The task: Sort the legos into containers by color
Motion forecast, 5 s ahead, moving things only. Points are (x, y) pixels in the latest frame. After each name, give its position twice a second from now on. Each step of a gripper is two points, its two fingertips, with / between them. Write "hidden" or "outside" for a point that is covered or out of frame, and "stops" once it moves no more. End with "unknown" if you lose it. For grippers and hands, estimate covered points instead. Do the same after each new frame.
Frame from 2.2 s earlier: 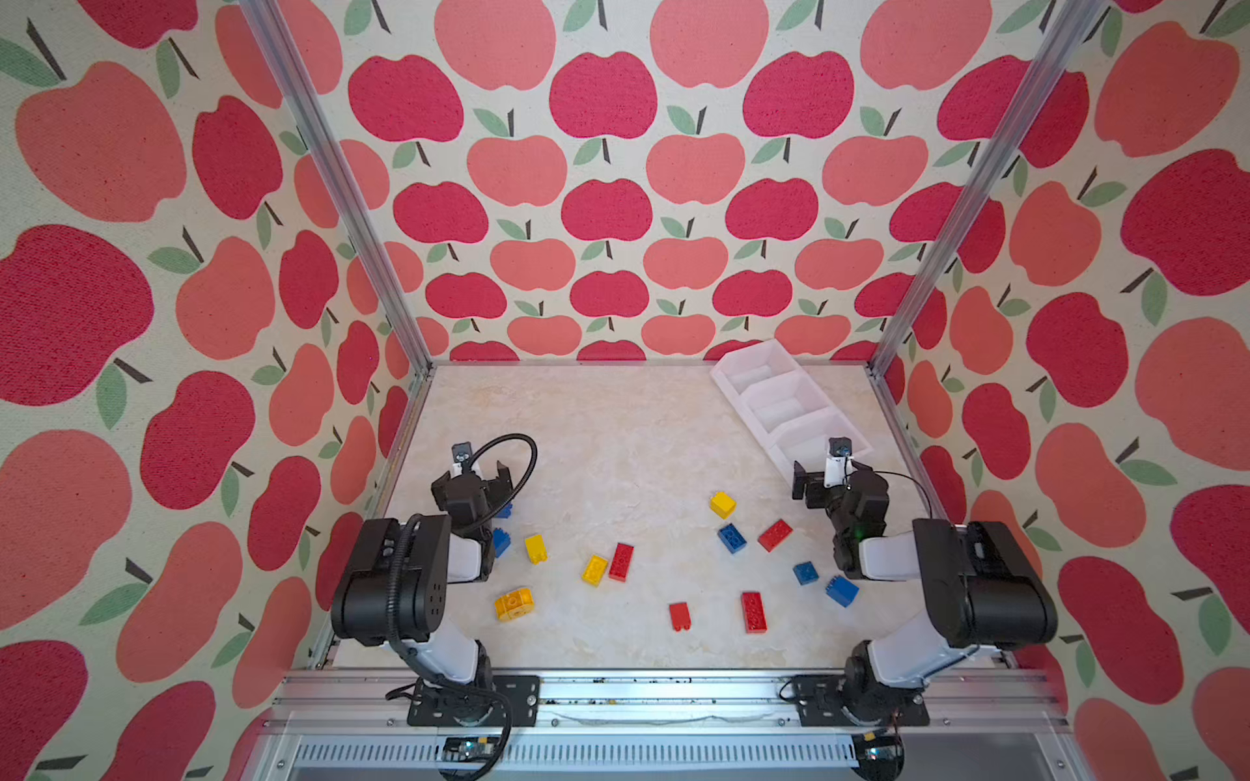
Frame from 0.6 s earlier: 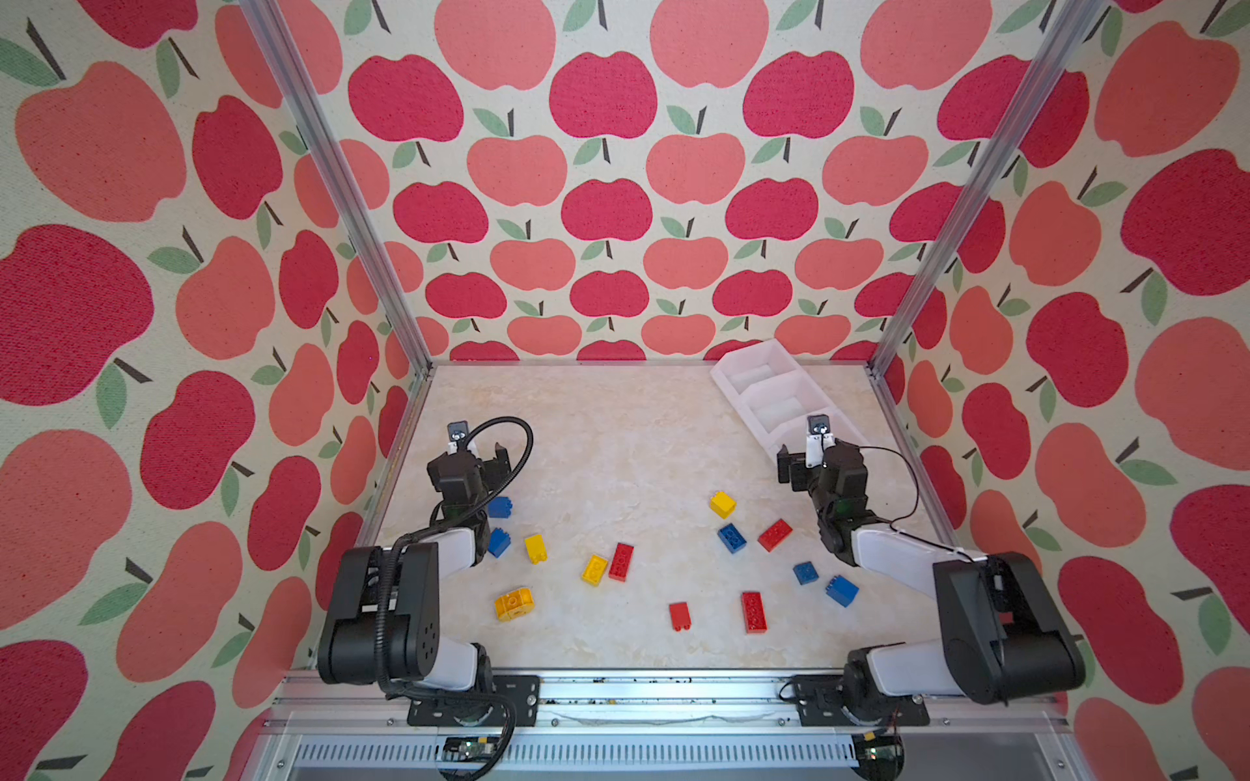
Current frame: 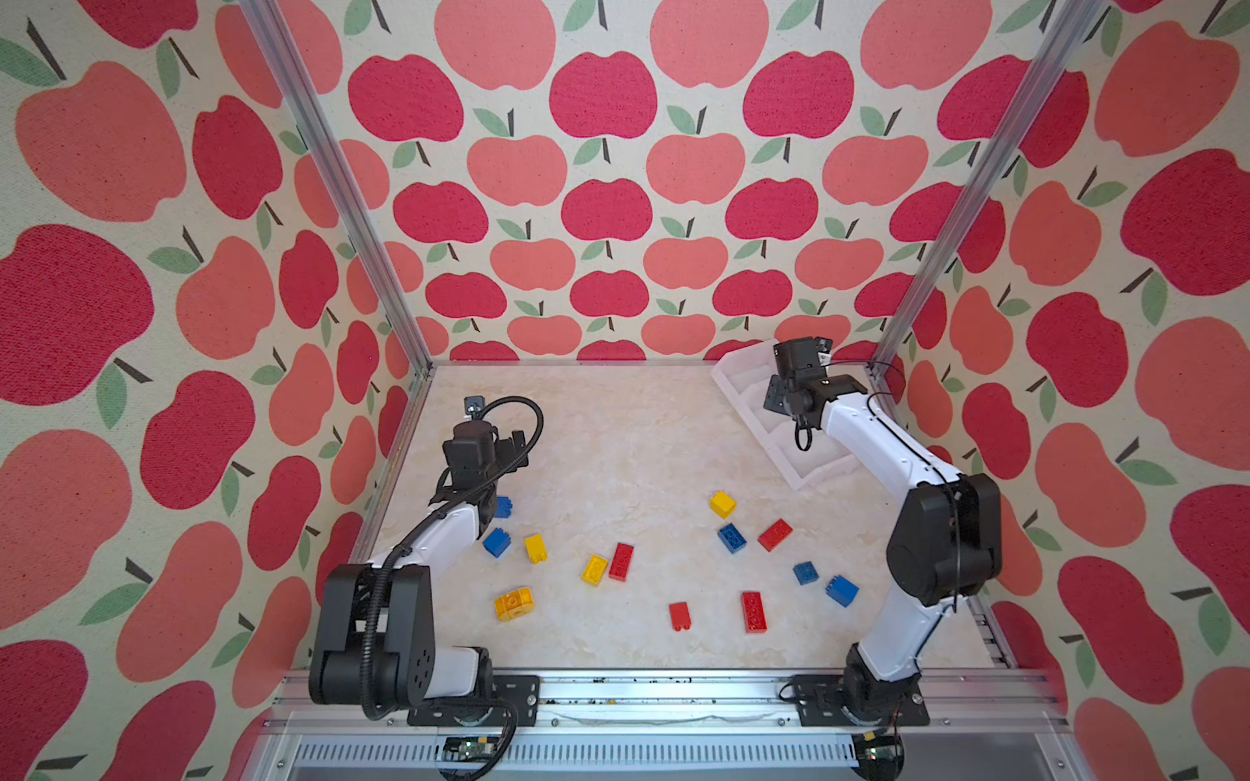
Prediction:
white three-compartment tray: (791, 412) (791, 412) (791, 412) (785, 411) (766, 411) (726, 415) (673, 427) (644, 442) (635, 449) stops
left gripper: (463, 437)/(518, 432) (467, 441)/(521, 436) (467, 441)/(521, 437) (467, 441)/(521, 437) (467, 442)/(521, 438) (464, 444)/(519, 440) (461, 447)/(516, 443) (462, 451)/(516, 447) (464, 454)/(518, 450) (472, 456)/(525, 452) (502, 464)/(549, 462)
right gripper: (768, 400)/(789, 406) (774, 414)/(795, 423) (769, 416)/(785, 427) (773, 418)/(783, 426) (767, 419)/(777, 426) (735, 424)/(745, 430) (688, 437)/(698, 440) (660, 453)/(669, 455) (649, 463)/(663, 464) (654, 462)/(677, 462) (686, 482)/(708, 489)

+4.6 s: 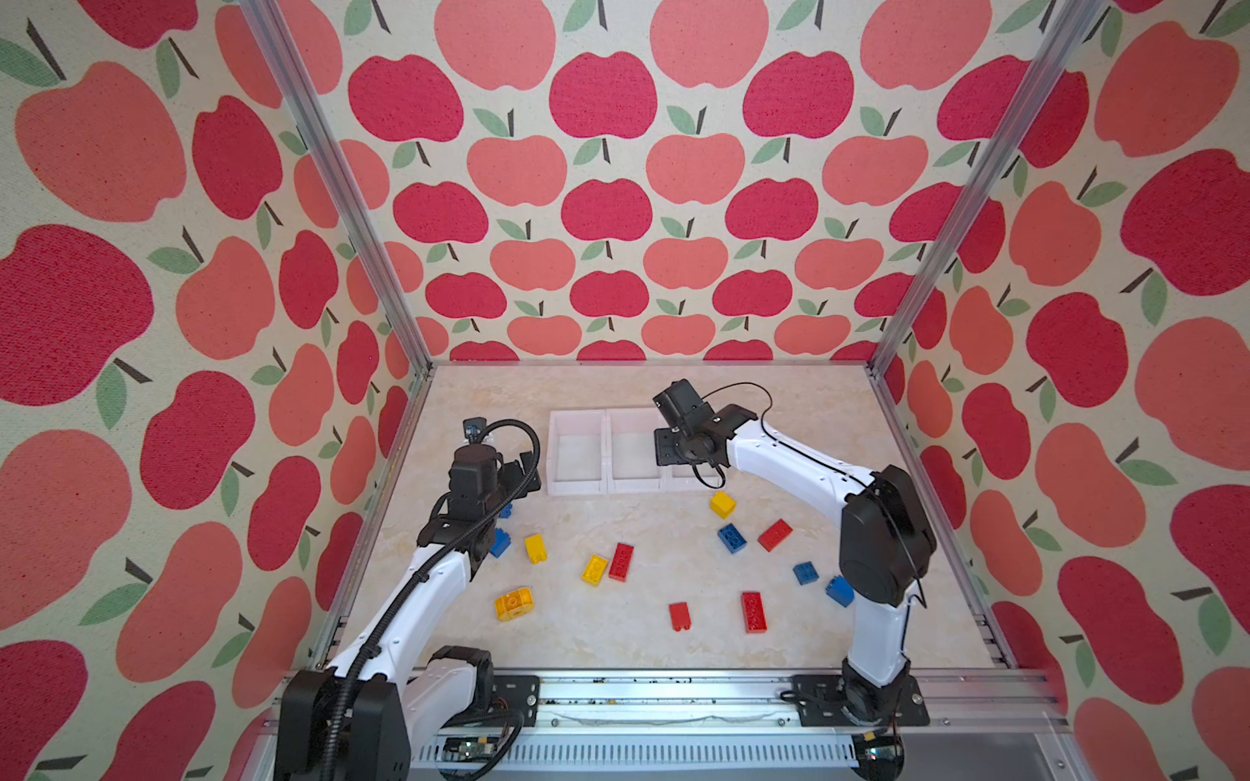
square yellow lego brick: (723, 504) hidden hidden hidden hidden (658, 465) (622, 457) (594, 451) hidden (586, 465) (590, 465)
left gripper: (476, 457)/(529, 453) (512, 467)/(556, 465) (527, 471)/(568, 471) (527, 471)/(568, 471) (527, 471)/(568, 471) (517, 474)/(558, 474) (504, 477)/(545, 477) stops
right gripper: (658, 459)/(684, 459) (696, 491)/(717, 500) (703, 500)/(725, 517) (708, 500)/(728, 516) (710, 499)/(730, 514) (673, 473)/(691, 490) (617, 453)/(635, 470) (582, 448)/(600, 465) (573, 449)/(594, 469) (573, 449)/(597, 473) (612, 457)/(633, 481)

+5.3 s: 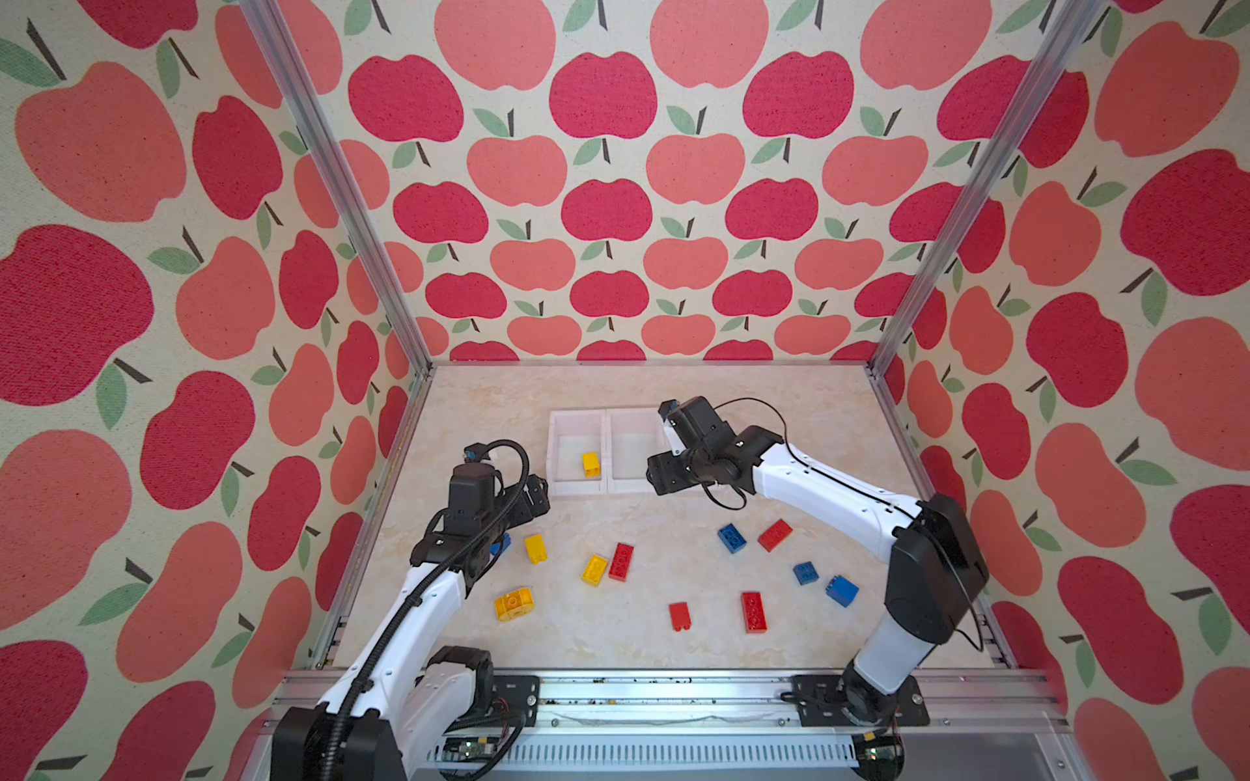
red lego brick: (773, 533) (773, 533) (773, 533) (773, 533) (773, 533) (773, 536) (771, 533) hidden hidden (630, 458) (628, 465)
right gripper: (650, 467)/(668, 490) (725, 499)/(749, 514) (754, 517)/(783, 533) (758, 522)/(787, 540) (760, 526)/(785, 543) (762, 528)/(783, 542) (755, 522)/(777, 535) (691, 476)/(712, 483) (633, 453)/(655, 453) (618, 460)/(642, 458) (614, 463)/(645, 461)

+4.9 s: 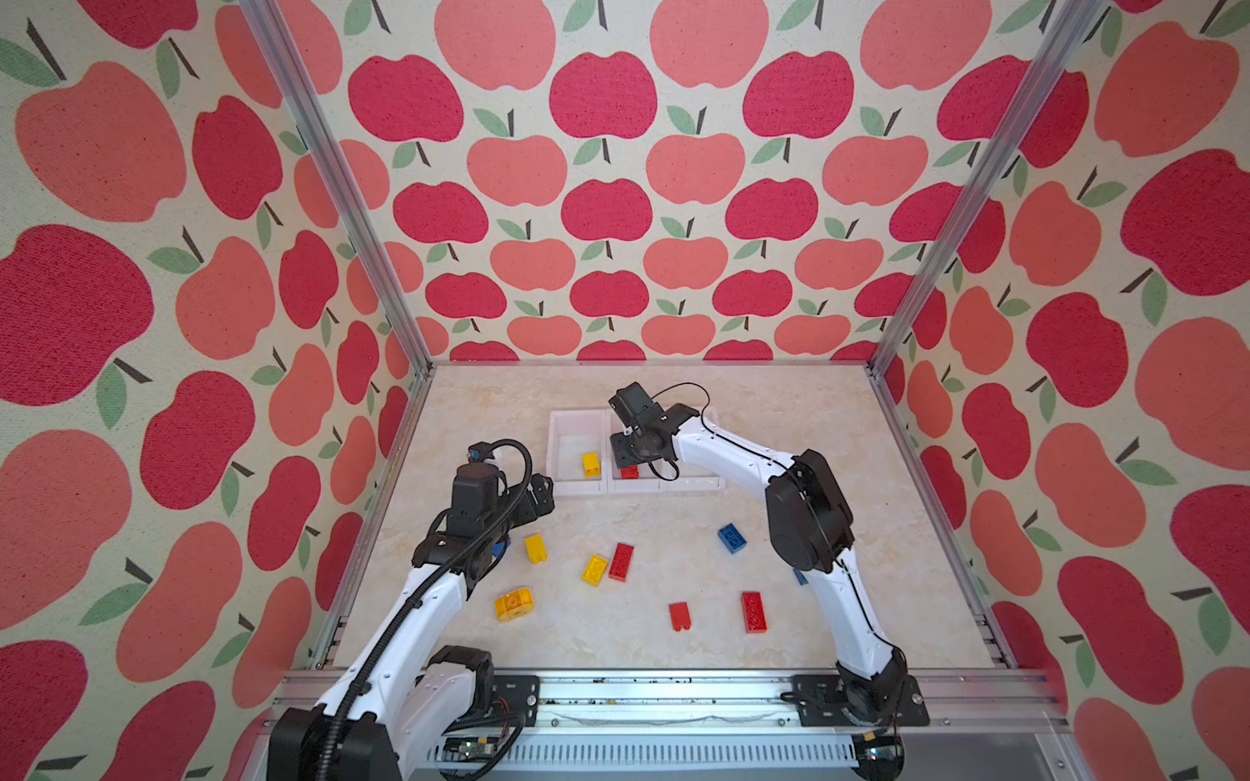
yellow lego brick: (535, 549) (535, 549) (535, 549) (535, 549) (535, 549) (536, 548) (541, 547) hidden hidden hidden (568, 465)
left gripper: (506, 478)/(547, 478) (508, 482)/(549, 482) (518, 497)/(555, 495) (527, 521)/(559, 515) (525, 538)/(557, 533) (527, 547)/(556, 541) (533, 543)/(554, 537) (541, 524)/(562, 520) (554, 478)/(575, 474) (559, 464)/(581, 461) (557, 458)/(587, 456)
right gripper: (613, 463)/(644, 461) (615, 465)/(646, 461) (649, 471)/(675, 472) (698, 488)/(718, 500) (734, 497)/(754, 511) (738, 500)/(758, 515) stops

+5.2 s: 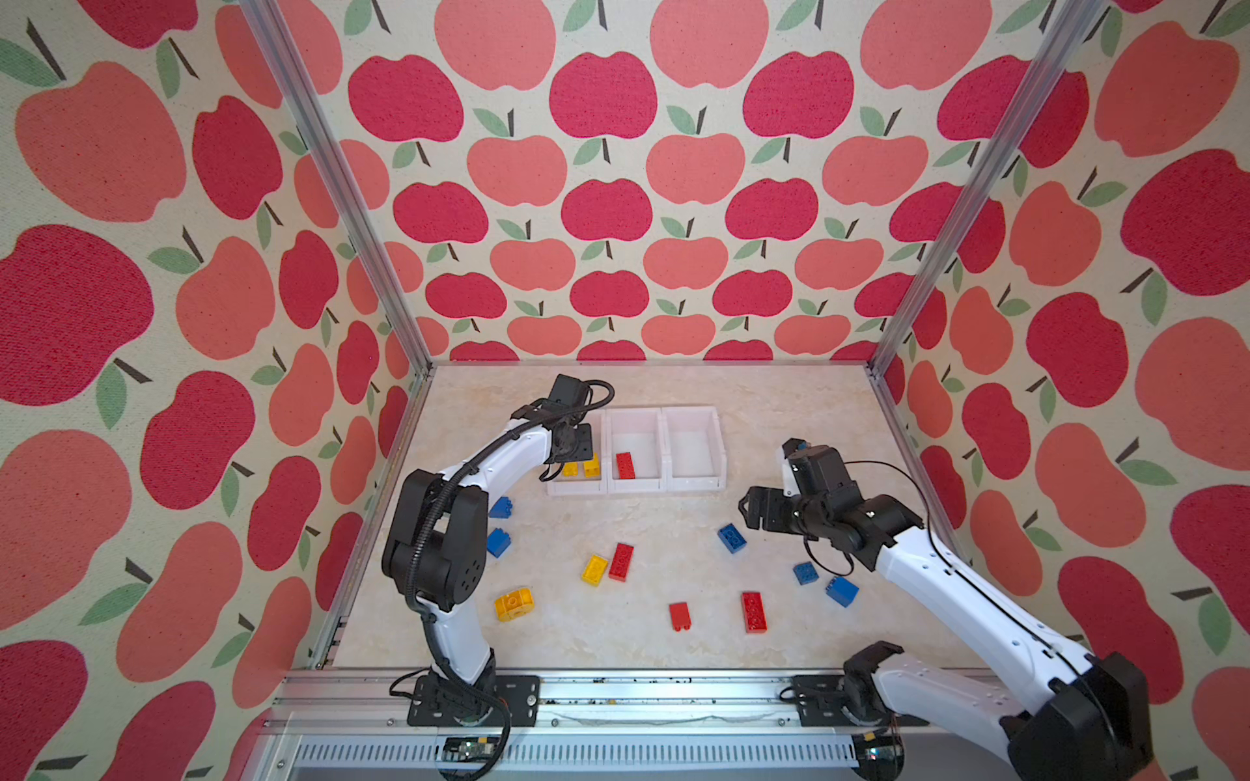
blue lego brick: (730, 537) (730, 537) (730, 537) (730, 537) (730, 535) (728, 531) hidden hidden (687, 463) stops
left gripper: (555, 457)/(590, 455) (555, 447)/(590, 445) (543, 456)/(577, 454) (535, 463)/(568, 461) (535, 463)/(568, 461) (536, 463)/(569, 461) (538, 464)/(571, 464) (540, 467)/(573, 467) (542, 470)/(576, 470) (560, 484)/(586, 490) (582, 503)/(599, 516)
right gripper: (740, 508)/(760, 523) (740, 515)/(760, 529) (727, 527)/(752, 529) (718, 537)/(745, 530) (720, 539)/(742, 531) (716, 521)/(737, 514) (696, 477)/(718, 471) (679, 459)/(705, 453) (676, 459)/(707, 453) (685, 461)/(711, 460) (697, 464)/(718, 470)

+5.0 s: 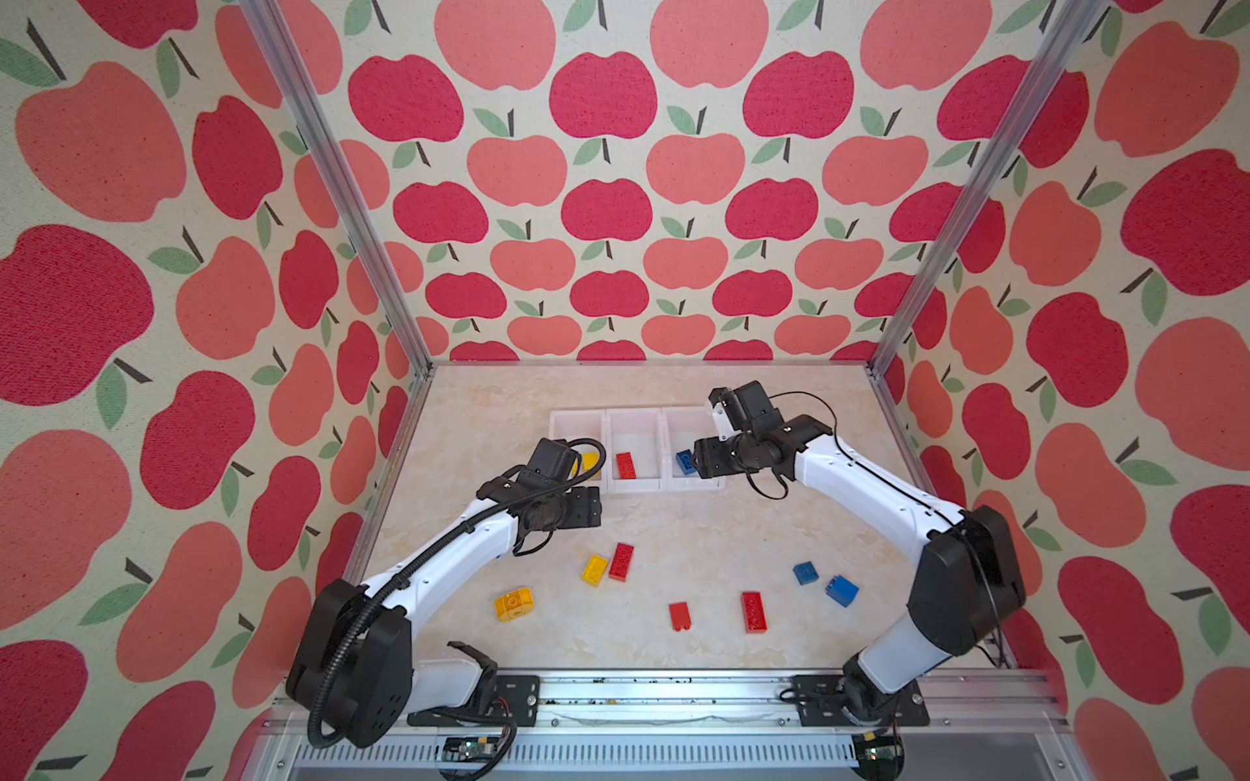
yellow lego brick: (594, 568) (594, 568) (594, 568) (594, 568) hidden hidden hidden hidden hidden hidden (580, 443)
left gripper: (580, 500)/(598, 514) (585, 527)/(607, 539) (584, 549)/(612, 557) (582, 563)/(610, 571) (583, 566)/(607, 575) (586, 558)/(608, 566) (585, 539)/(606, 543) (582, 485)/(598, 493) (581, 453)/(596, 464) (580, 432)/(596, 443) (572, 428)/(600, 439)
right gripper: (695, 463)/(717, 469) (709, 474)/(729, 482) (720, 484)/(738, 495) (723, 486)/(740, 498) (726, 489)/(742, 501) (729, 500)/(744, 513) (728, 513)/(744, 528) (724, 518)/(741, 535) stops

